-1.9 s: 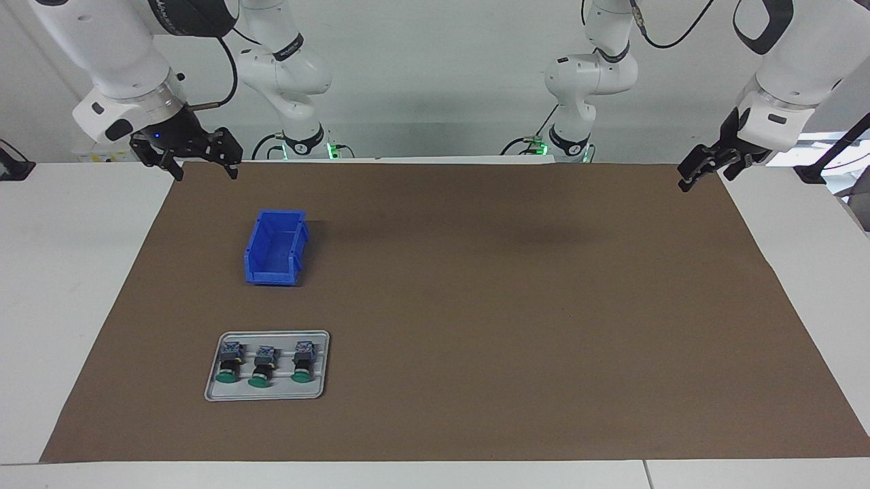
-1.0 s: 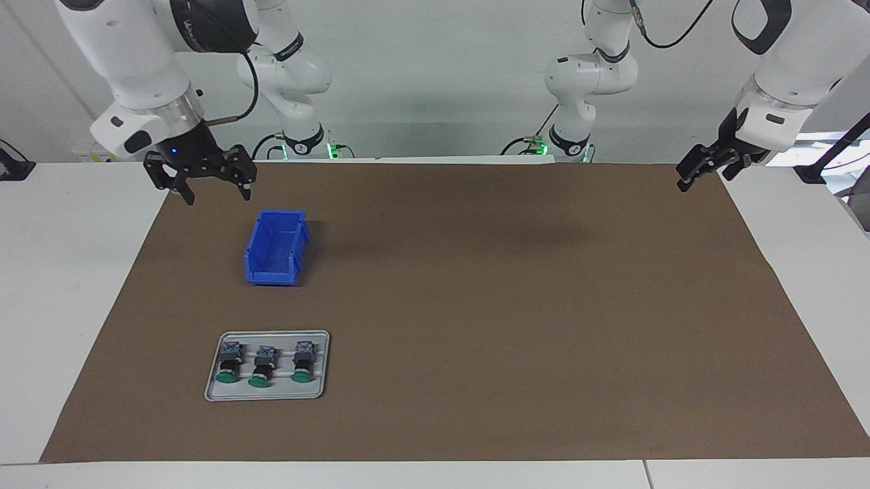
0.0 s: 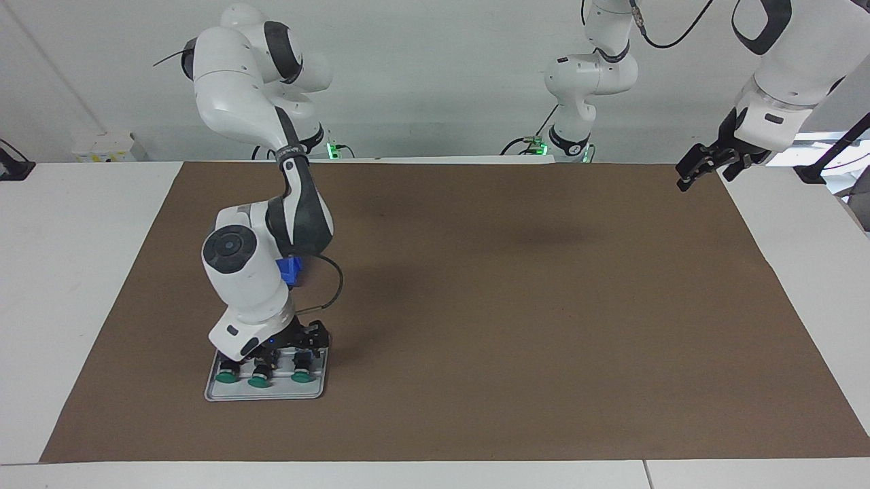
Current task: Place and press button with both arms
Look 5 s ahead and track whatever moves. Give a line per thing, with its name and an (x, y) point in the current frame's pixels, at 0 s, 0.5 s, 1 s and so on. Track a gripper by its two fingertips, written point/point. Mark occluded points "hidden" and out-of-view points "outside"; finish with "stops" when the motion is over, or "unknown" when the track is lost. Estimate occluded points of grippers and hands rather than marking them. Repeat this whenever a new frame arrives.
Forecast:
green push button: (303, 361) (303, 361) (303, 361) (296, 348) (383, 299) (444, 267) (455, 269) (466, 270) (473, 272) stops
robot's left gripper: (685, 186)/(727, 176) (686, 186)/(728, 176) (688, 187)/(730, 177) (686, 188)/(728, 178) (687, 187)/(729, 178) (687, 187)/(729, 178) (686, 187)/(728, 178) (687, 187)/(729, 178) (686, 188)/(727, 178) (687, 190)/(725, 176) (640, 205)/(668, 181)
robot's right gripper: (272, 361)/(316, 355) (283, 365)/(321, 359) (289, 363)/(319, 358) (288, 347)/(306, 344) (376, 289)/(394, 292) (446, 255)/(458, 266) (461, 257)/(467, 271) (478, 266)/(481, 279) (471, 258)/(479, 287) (380, 237)/(406, 267) (247, 215)/(291, 227)

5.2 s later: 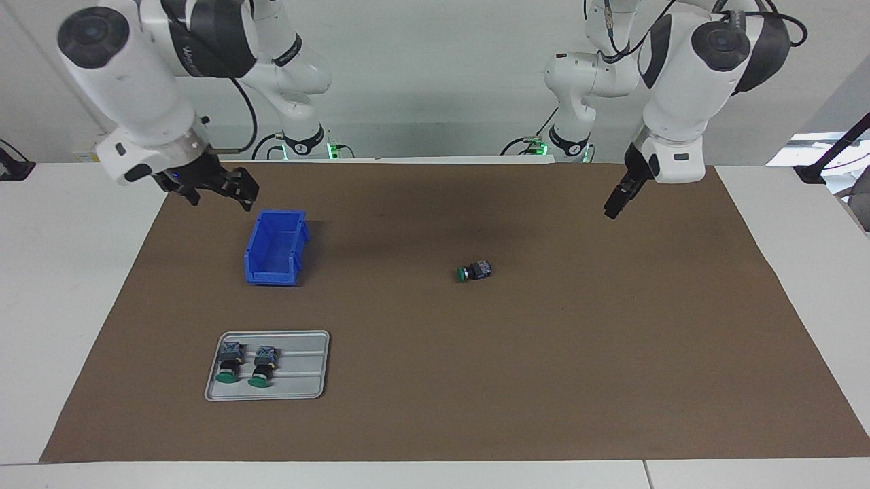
green push button: (473, 272) (473, 272) (473, 272) (473, 272) (473, 272) (474, 272) (476, 272) (486, 273) (507, 271) stops
robot's left gripper: (613, 215)/(635, 187) (546, 249)/(554, 217) (501, 276)/(501, 243) (487, 281)/(483, 249) (472, 283)/(467, 252) (472, 287)/(467, 260) (470, 281)/(467, 268) (477, 283)/(474, 272) (499, 277)/(495, 265) stops
robot's right gripper: (198, 201)/(246, 206) (157, 166)/(210, 166) (165, 157)/(216, 158) stops

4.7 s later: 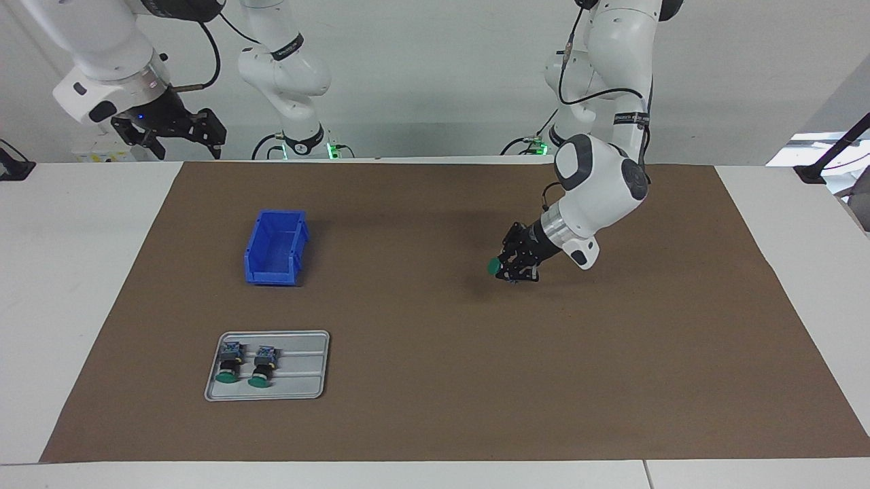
robot's left gripper: (500, 277)/(498, 265) (501, 278)/(497, 266) (509, 278)/(504, 266) (506, 280)/(501, 269) (505, 287)/(499, 275) (500, 289)/(494, 278) (499, 289)/(493, 278) (499, 289)/(493, 278) (497, 289)/(491, 277) (499, 290)/(493, 279) (517, 301)/(499, 270)

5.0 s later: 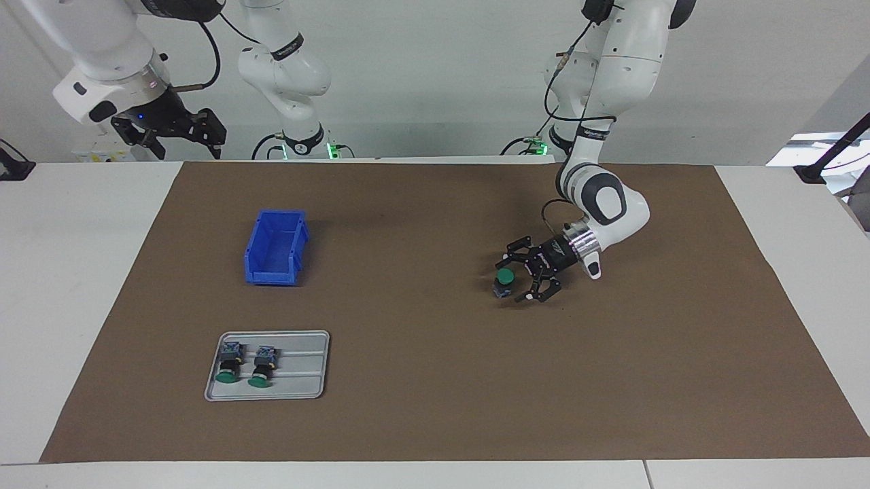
robot's left gripper: (517, 301)/(499, 270) (529, 295)/(507, 266) (534, 286)/(514, 258) (537, 273)/(523, 247) (539, 261)/(535, 238) (548, 256)/(559, 237) (536, 250)/(551, 240) (522, 259)/(529, 256) (511, 269)/(512, 269) (508, 275)/(508, 275) (502, 278)/(502, 278)

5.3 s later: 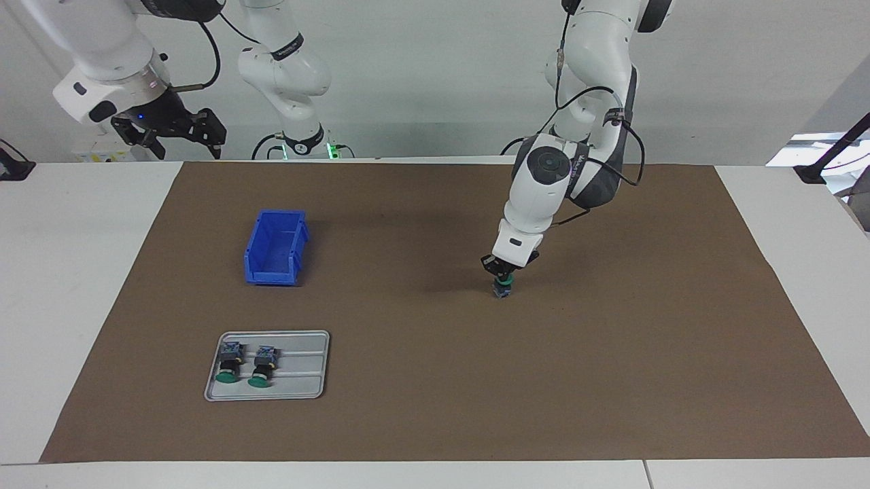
green push button: (503, 283) (503, 283) (503, 283) (503, 283) (503, 283) (503, 283) (503, 283) (503, 283) (503, 283) (503, 283) (471, 278)
robot's left gripper: (502, 279)/(503, 279) (506, 278)/(508, 278) (521, 273)/(544, 266) (582, 257)/(617, 246) (648, 222)/(687, 216) (664, 184)/(707, 178) stops
robot's right gripper: (165, 155)/(217, 155) (165, 155)/(217, 155) (165, 155)/(217, 155) (165, 155)/(217, 155) (184, 171)/(234, 168) (347, 210)/(395, 208) (475, 255)/(518, 254) (485, 278)/(524, 271) (489, 285)/(524, 274) (490, 290)/(514, 282) (479, 292)/(492, 288)

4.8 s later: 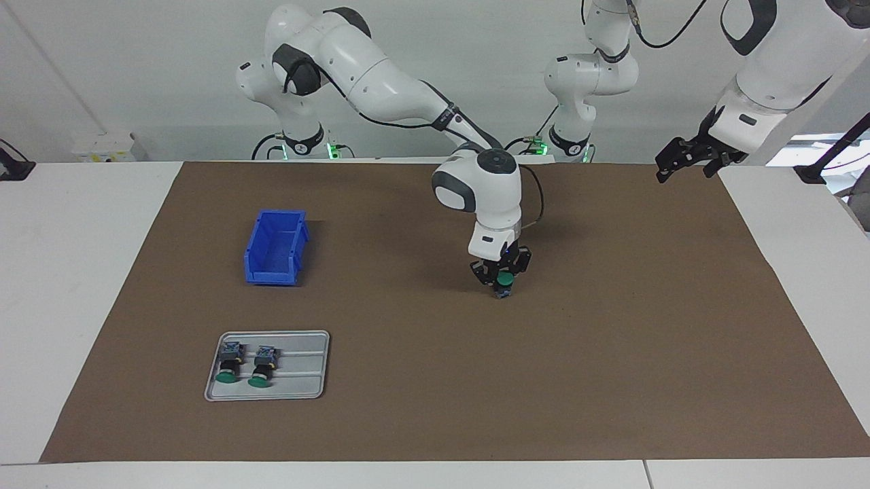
green push button: (504, 284) (425, 271) (345, 258) (266, 245) (267, 249) (270, 255) (272, 263) stops
robot's right gripper: (495, 290)/(507, 286) (401, 287)/(417, 286) (294, 253)/(310, 252) (262, 247)/(276, 246) (262, 252)/(277, 252) (267, 256)/(281, 255) (261, 256)/(283, 255) (240, 236)/(269, 234) (159, 172)/(206, 172) (136, 164)/(186, 166) (145, 166)/(196, 167)

